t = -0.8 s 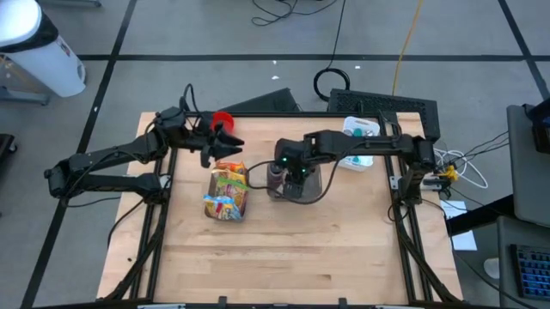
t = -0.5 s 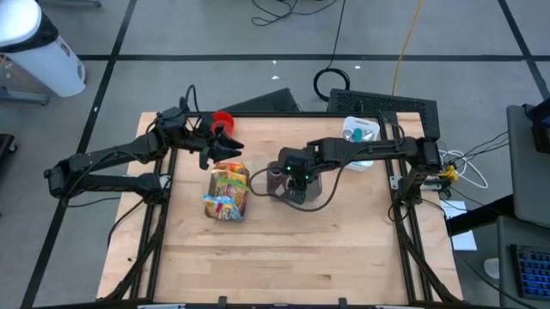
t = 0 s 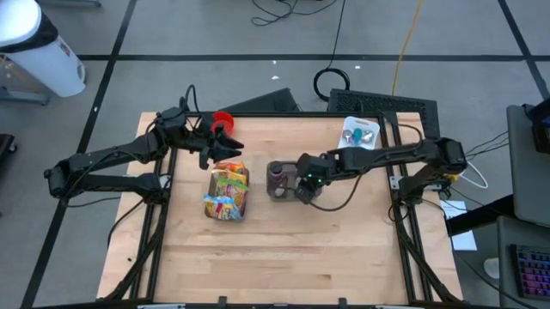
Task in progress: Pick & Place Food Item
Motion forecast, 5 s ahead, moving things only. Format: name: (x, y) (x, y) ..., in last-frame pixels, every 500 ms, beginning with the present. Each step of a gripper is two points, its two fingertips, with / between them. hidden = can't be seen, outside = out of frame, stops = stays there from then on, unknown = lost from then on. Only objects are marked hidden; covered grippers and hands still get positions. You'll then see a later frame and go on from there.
robot's left gripper: (244, 147)/(241, 153) (244, 147)/(241, 153) (244, 146)/(242, 152) (244, 146)/(242, 152) (244, 147)/(242, 153) (244, 146)/(242, 153) (229, 133)/(225, 140) (196, 126)/(194, 133) (189, 135)/(187, 141) (190, 134)/(190, 134) (192, 135)/(192, 136)
robot's right gripper: (299, 186)/(304, 180) (303, 189)/(309, 183) (306, 190)/(312, 184) (304, 190)/(309, 185) (304, 192)/(309, 186) (303, 191)/(310, 184) (306, 178)/(311, 172) (326, 136)/(328, 134) (359, 129)/(359, 129) (379, 136)/(379, 136) (359, 151)/(359, 151)

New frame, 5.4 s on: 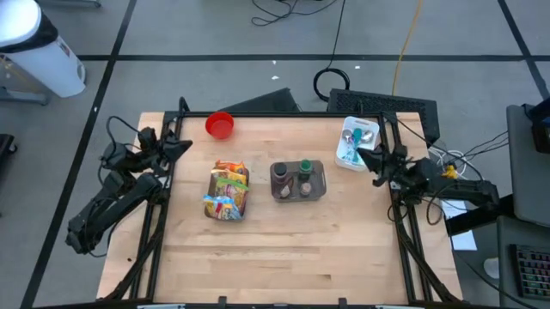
robot's left gripper: (194, 142)/(193, 142) (199, 145)/(199, 145) (194, 136)/(195, 136) (200, 134)/(200, 135) (205, 141)/(206, 141) (205, 139)/(206, 140) (205, 139)/(206, 140) (201, 134)/(202, 135) stops

